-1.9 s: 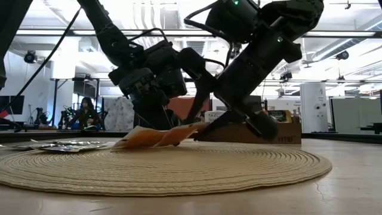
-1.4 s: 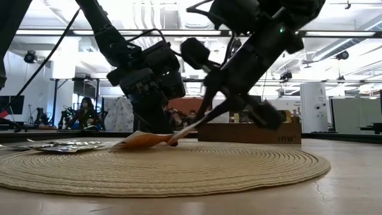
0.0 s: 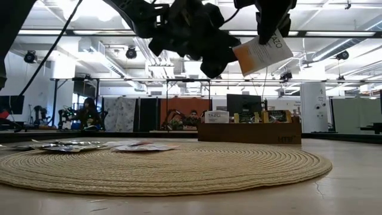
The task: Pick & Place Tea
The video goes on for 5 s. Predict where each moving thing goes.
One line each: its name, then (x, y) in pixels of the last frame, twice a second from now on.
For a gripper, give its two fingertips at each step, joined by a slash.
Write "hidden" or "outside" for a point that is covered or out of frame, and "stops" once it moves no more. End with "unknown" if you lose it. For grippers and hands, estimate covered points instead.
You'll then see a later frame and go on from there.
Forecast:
white and orange Tazo tea packet: (262, 53) (261, 50) (259, 52) (259, 40) (259, 25) (259, 17) (258, 20) (261, 51) (226, 87) (217, 102) (214, 111)
robot's left gripper: (241, 55)/(235, 43) (245, 47)/(241, 39) (244, 47)/(244, 47) (242, 52)/(242, 52) (243, 11)/(243, 11) (244, 17)/(244, 17) (246, 29)/(246, 24) (209, 59)/(208, 48) (154, 84)/(156, 73) (147, 94)/(149, 83) (147, 94)/(149, 85)
robot's right gripper: (263, 45)/(263, 45) (261, 43)/(261, 43) (259, 41)/(259, 41) (259, 26)/(263, 34) (258, 1)/(265, 12) (261, 5)/(264, 11) (262, 14)/(262, 14) (264, 43)/(264, 43) (229, 84)/(229, 84) (218, 98)/(218, 98) (215, 104)/(215, 104)

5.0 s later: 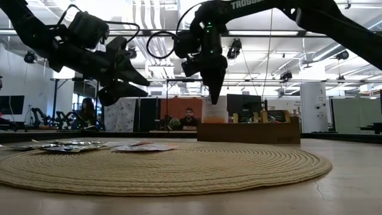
white and orange Tazo tea packet: (214, 111) (214, 115) (214, 119) (214, 122) stops
robot's left gripper: (147, 94)/(149, 85) (146, 96)/(149, 86) (146, 96)/(149, 87) (143, 101)/(146, 92) (141, 104)/(144, 96) (138, 98)/(137, 86) (134, 103)/(137, 90) (123, 106)/(127, 90) (129, 111)/(134, 97) (132, 114)/(139, 102) (131, 116)/(140, 105)
robot's right gripper: (215, 104)/(215, 104) (214, 111)/(214, 111) (214, 111)/(214, 111) (213, 105)/(214, 105) (191, 75)/(195, 79) (183, 56)/(188, 58) (195, 29)/(201, 33) (204, 0)/(212, 5) (160, 47)/(165, 49) (168, 85)/(171, 86) (172, 61)/(172, 63)

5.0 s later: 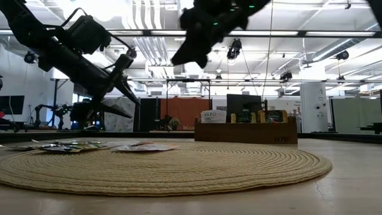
robot's left gripper: (131, 116)/(140, 105) (131, 116)/(140, 106) (139, 105)/(146, 94) (148, 91)/(152, 78) (126, 106)/(129, 91) (20, 90)/(16, 76) outside outside outside outside outside
robot's right gripper: (172, 61)/(172, 63) (205, 62)/(205, 64) (215, 85)/(216, 87) (222, 105)/(227, 111) (191, 83)/(200, 95) (194, 88)/(203, 99) (198, 86)/(204, 97) (198, 87)/(204, 97) (198, 88)/(204, 98) stops

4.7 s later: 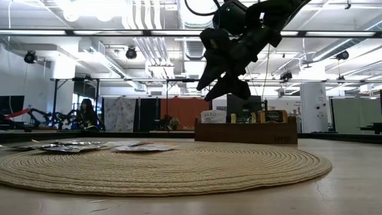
robot's left gripper: outside outside outside outside outside outside outside outside (55, 78)/(55, 78) (125, 70)/(125, 70) (43, 86)/(42, 85)
robot's right gripper: (198, 90)/(205, 99) (199, 91)/(206, 100) (199, 92)/(206, 101) (199, 93)/(206, 102) (200, 94)/(207, 103) (200, 98)/(208, 106) (196, 92)/(203, 100) (187, 61)/(192, 69) (223, 43)/(228, 48) (255, 38)/(259, 42) (253, 54)/(257, 58)

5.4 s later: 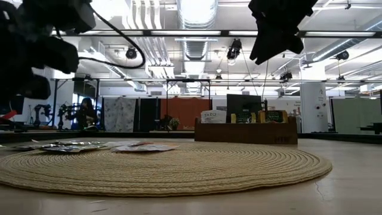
green tea packet: hidden hidden hidden hidden hidden hidden (5, 116) (59, 99) (149, 69) (192, 54) (202, 49)
robot's left gripper: outside outside outside outside outside outside outside (75, 59)/(75, 59) (159, 49)/(159, 49) (198, 33)/(198, 33) (207, 27)/(207, 27)
robot's right gripper: (251, 60)/(256, 64) (253, 64)/(257, 68) (251, 64)/(255, 67) (250, 64)/(255, 67) (250, 64)/(254, 67) (250, 64)/(254, 67) (249, 64)/(253, 67) (221, 28)/(221, 32) (209, 32)/(211, 40) (209, 34)/(211, 41) (211, 41)/(213, 45)

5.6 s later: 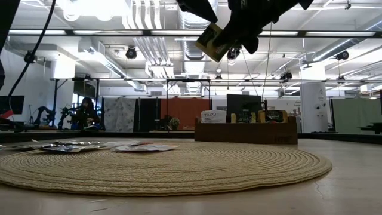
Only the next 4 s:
green tea packet: (215, 42) (212, 30) (209, 16) (206, 1) hidden hidden (209, 14) (234, 38) (252, 37)
robot's left gripper: (214, 22)/(214, 22) (191, 24)/(193, 22) (187, 17)/(191, 9) (188, 11)/outside (202, 3)/outside (202, 4)/(202, 4) (202, 22)/(202, 22) (230, 46)/(230, 46) (243, 48)/(243, 47)
robot's right gripper: (214, 46)/(214, 46) (215, 44)/(215, 45) (206, 18)/(206, 18) outside outside outside (223, 5)/(226, 18) (245, 21)/(245, 29) (252, 32)/(251, 39)

